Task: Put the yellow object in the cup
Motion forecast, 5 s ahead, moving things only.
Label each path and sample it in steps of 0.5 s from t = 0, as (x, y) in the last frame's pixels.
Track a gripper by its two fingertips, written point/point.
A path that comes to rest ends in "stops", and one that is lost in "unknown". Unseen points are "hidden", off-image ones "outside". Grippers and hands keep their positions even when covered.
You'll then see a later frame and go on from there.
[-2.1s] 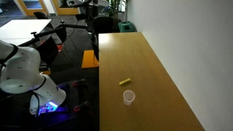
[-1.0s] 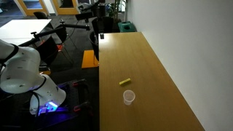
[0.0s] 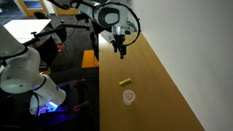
gripper: (122, 58)/(116, 52) (120, 65)/(114, 59) (119, 65)/(114, 59) (121, 71)/(116, 65) (123, 76)/(119, 70) (126, 79)/(122, 72) (128, 81)/(124, 75) (130, 83)/(125, 76) (130, 83)/(126, 77) (129, 82)/(128, 79) (129, 80)/(128, 78)

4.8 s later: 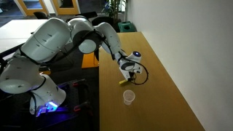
yellow marker: (125, 81) (127, 77) (129, 73) (130, 72) (132, 73) (134, 76) (134, 78) (134, 79) (133, 80) (131, 81) (131, 87)
gripper: (129, 81)/(128, 79) (131, 77)/(130, 75) (134, 72)/(133, 71) (135, 72)/(135, 71) (137, 74)/(137, 73) (138, 78)/(139, 76) (137, 80)/(139, 80) (136, 81)/(138, 80) (135, 81)/(137, 80) (131, 82)/(134, 82) (132, 89)/(134, 89)

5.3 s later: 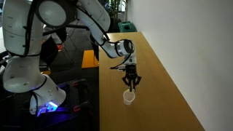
yellow marker: (131, 90) (133, 92) (132, 94) (131, 96) (129, 98) stops
gripper: (131, 91)/(134, 91) (134, 93)/(136, 92) (134, 93)/(136, 93) (132, 93)/(135, 93) (129, 94)/(135, 94) (127, 91)/(138, 90) (127, 83)/(138, 80) (129, 74)/(137, 68) (128, 67)/(133, 61) (123, 64)/(125, 56) (118, 62)/(118, 55)

